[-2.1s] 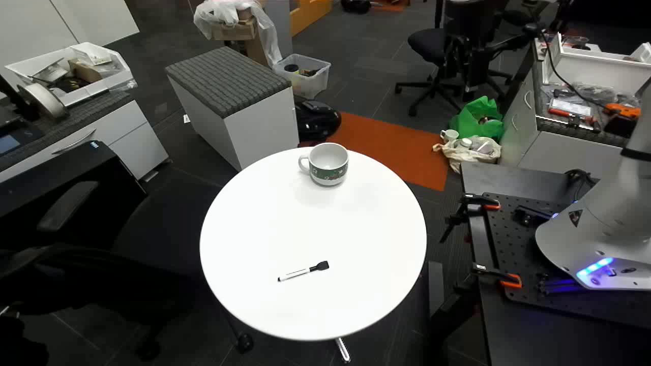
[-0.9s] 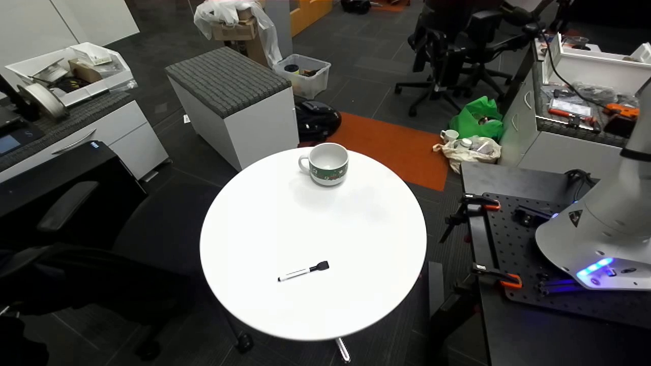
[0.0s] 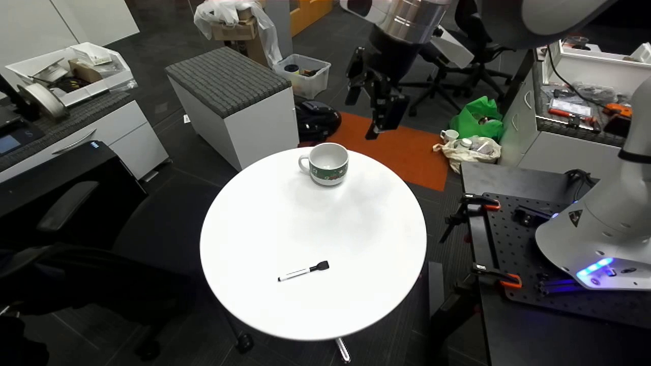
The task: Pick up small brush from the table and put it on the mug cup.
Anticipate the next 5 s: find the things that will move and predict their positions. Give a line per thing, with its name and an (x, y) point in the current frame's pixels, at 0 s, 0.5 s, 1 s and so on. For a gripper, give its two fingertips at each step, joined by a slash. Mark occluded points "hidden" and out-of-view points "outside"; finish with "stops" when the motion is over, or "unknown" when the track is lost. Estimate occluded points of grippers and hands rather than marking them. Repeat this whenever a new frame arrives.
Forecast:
gripper: (349, 105)/(368, 136) (330, 145)/(355, 175) (307, 177)/(333, 208) (286, 211)/(306, 243) (281, 225)/(296, 258) (279, 228)/(294, 261) (281, 229)/(294, 261) (290, 240)/(303, 271) (296, 247)/(309, 278) (298, 254)/(310, 282) (298, 262)/(305, 278)

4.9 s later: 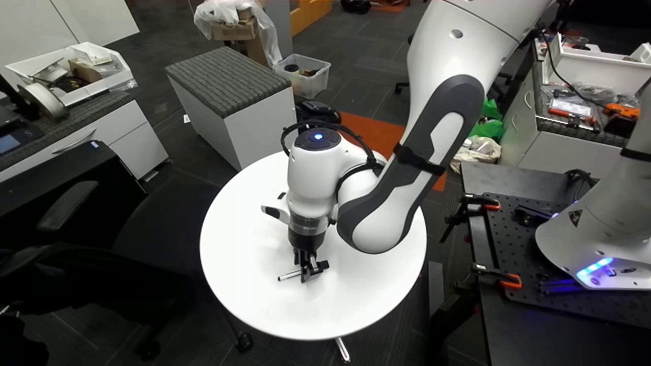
small white brush with black head: (304, 271) (304, 272) (304, 272) (299, 267) (297, 233) (309, 188) (322, 148) (324, 128) (317, 116) (293, 105) (296, 104)
gripper: (298, 262)/(305, 278) (297, 264)/(303, 280) (297, 271)/(299, 275) (294, 267)/(296, 271) (289, 235)/(290, 239) (302, 187)/(303, 191) (317, 144)/(318, 147) (321, 122)/(321, 126) (314, 111)/(313, 114) (287, 99)/(286, 103) (296, 98)/(294, 101)

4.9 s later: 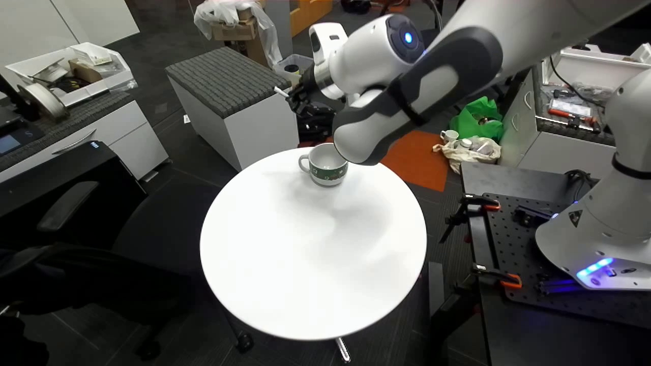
small white brush with black head: (291, 100) (316, 126) (324, 140) (325, 149) (325, 159) (325, 162) (325, 162) (325, 162) hidden hidden hidden
gripper: (292, 94)/(290, 98) (324, 126)/(323, 130) (319, 133)/(317, 136) (318, 134)/(316, 137) (323, 128)/(314, 144) (326, 121)/(311, 149) (332, 103)/(316, 132) (312, 98)/(297, 130) (279, 102)/(267, 139) (266, 114)/(262, 151) (284, 144)/(290, 181)

